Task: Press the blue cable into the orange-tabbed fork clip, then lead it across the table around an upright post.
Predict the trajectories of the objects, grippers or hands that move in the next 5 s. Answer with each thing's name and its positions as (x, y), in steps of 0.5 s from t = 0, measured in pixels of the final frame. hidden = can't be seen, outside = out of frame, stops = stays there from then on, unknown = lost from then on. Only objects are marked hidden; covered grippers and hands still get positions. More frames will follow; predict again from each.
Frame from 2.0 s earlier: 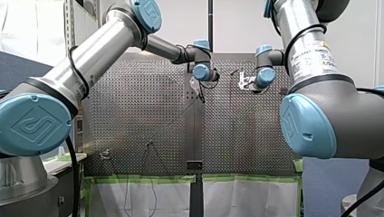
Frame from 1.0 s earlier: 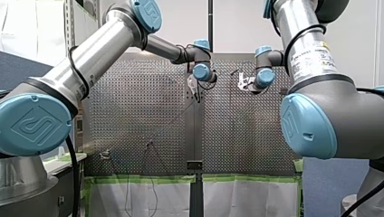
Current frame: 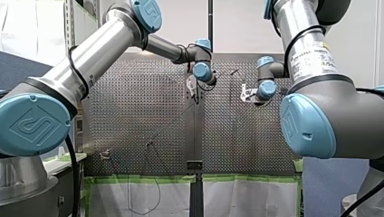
blue cable: (169, 128) (172, 125) (175, 121) (179, 118) (184, 118) (188, 123) (190, 126) (191, 130) stops
robot's right gripper: (258, 101) (261, 108) (262, 116) (265, 123) (263, 129) (263, 137) (261, 144) (266, 140) (271, 146) (275, 147) (280, 154)

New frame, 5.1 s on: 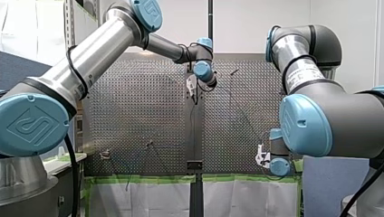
blue cable: (193, 129) (193, 127) (193, 127) (193, 127) (193, 127) (193, 127) (193, 126) (193, 123) (194, 122) (195, 121) (194, 119)
robot's left gripper: (213, 82) (213, 83) (211, 83) (208, 84) (210, 84) (210, 84) (211, 81) (217, 75) (221, 70) (226, 72) (222, 72)
robot's right gripper: (280, 157) (281, 170) (280, 168) (279, 167) stops

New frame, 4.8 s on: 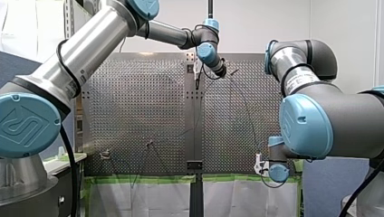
blue cable: (196, 120) (193, 116) (193, 115) (193, 113) (193, 112) (193, 111) (194, 111) (194, 111) (194, 112) (195, 115) (196, 122)
robot's left gripper: (223, 72) (220, 66) (220, 65) (220, 62) (219, 60) (220, 60) (224, 60) (227, 59) (225, 60) (220, 62) (218, 63)

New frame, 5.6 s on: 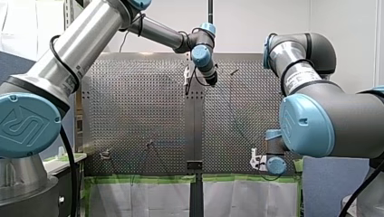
blue cable: (197, 131) (196, 133) (196, 135) (196, 138) (197, 138) (198, 138) (198, 143) (197, 144) stops
robot's left gripper: (214, 81) (210, 93) (208, 98) (207, 98) (207, 98) (207, 99) (208, 100) (211, 100) (210, 95) (212, 87) (216, 86)
robot's right gripper: (272, 161) (270, 146) (268, 126) (267, 106) (268, 89) (271, 75) (270, 70) (261, 65) (258, 65) (252, 65) (248, 64)

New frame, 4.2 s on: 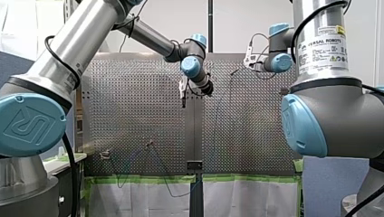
blue cable: (197, 145) (196, 145) (195, 145) (193, 145) (193, 145) (191, 144) (191, 144) (192, 143) (192, 143) (191, 140) (191, 135)
robot's left gripper: (210, 90) (214, 87) (215, 86) (216, 82) (213, 82) (209, 81) (206, 80) (214, 70) (215, 71) (211, 68) (208, 55)
robot's right gripper: (256, 65) (250, 64) (247, 63) (243, 62) (240, 60) (239, 59) (238, 59) (238, 59) (238, 58) (239, 56) (243, 53)

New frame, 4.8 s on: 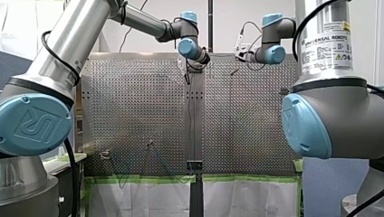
blue cable: (190, 135) (192, 135) (195, 135) (197, 135) (197, 136) (198, 137) (198, 138) (198, 138) (197, 137) (197, 134) (195, 132)
robot's left gripper: (207, 59) (211, 51) (215, 51) (220, 59) (222, 69) (224, 78) (224, 83) (223, 84) (218, 85) stops
robot's right gripper: (241, 54) (247, 51) (252, 49) (259, 57) (264, 61) (266, 68) (264, 84) (262, 100) (263, 114) (263, 120) (265, 130)

